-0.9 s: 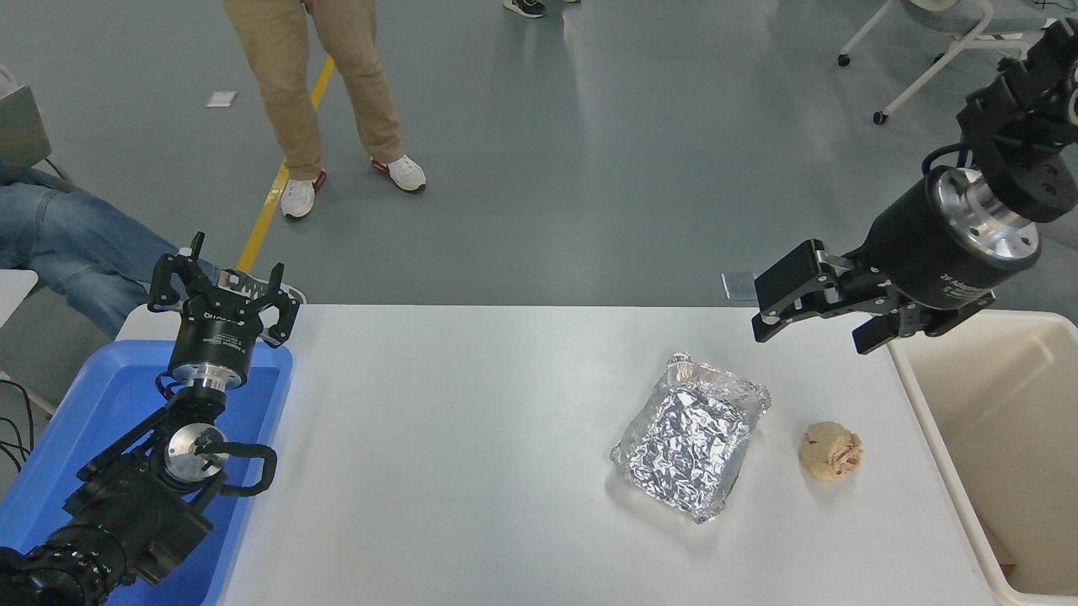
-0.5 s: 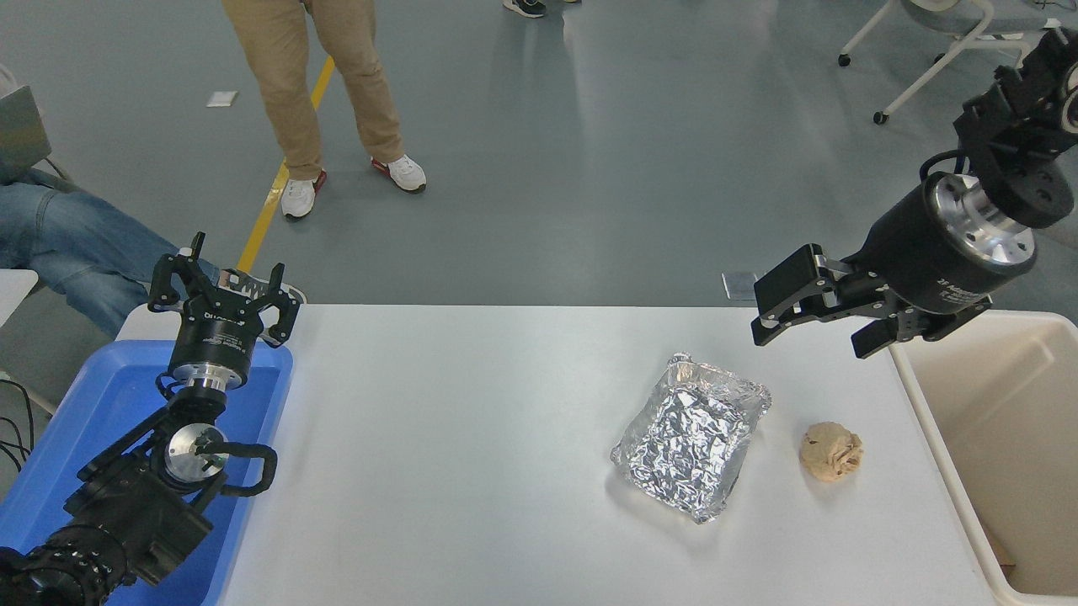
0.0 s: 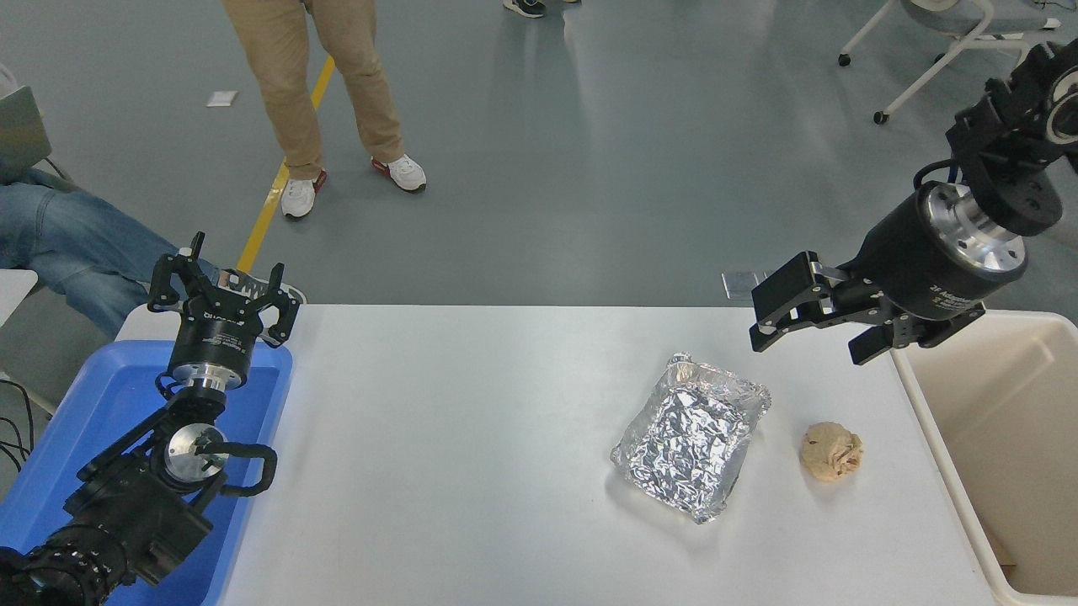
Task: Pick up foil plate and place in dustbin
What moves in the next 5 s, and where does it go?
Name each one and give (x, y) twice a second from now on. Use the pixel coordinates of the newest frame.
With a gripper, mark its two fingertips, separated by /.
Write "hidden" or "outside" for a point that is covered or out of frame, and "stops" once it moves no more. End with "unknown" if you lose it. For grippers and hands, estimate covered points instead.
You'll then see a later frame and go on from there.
foil plate: (691, 438) (691, 438) (691, 438) (691, 438) (691, 438) (691, 438) (691, 438) (691, 438) (696, 431) (721, 369) (754, 258)
robot's right gripper: (760, 340)/(853, 353) (759, 341)/(850, 355) (751, 328)/(839, 349) (741, 330)/(822, 362) (739, 379)/(807, 415) (725, 415)/(785, 454) (720, 433)/(775, 471) (738, 465)/(738, 465) (735, 457)/(735, 457) (767, 400)/(767, 400) (804, 268)/(804, 268)

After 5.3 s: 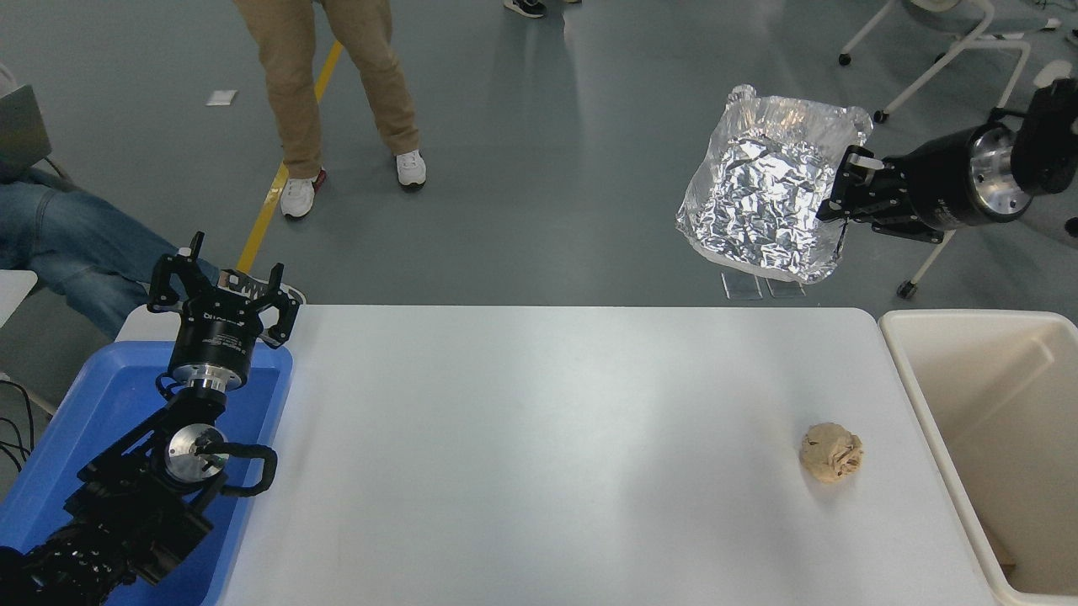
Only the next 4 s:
foil plate: (775, 187) (838, 130) (1000, 171) (1069, 300) (1071, 409) hidden hidden hidden hidden
robot's right gripper: (832, 203)/(832, 203) (895, 158)/(895, 158) (1061, 206)/(1061, 206) outside outside outside (938, 248)/(977, 306) (824, 261)/(891, 299) (842, 276)/(927, 310)

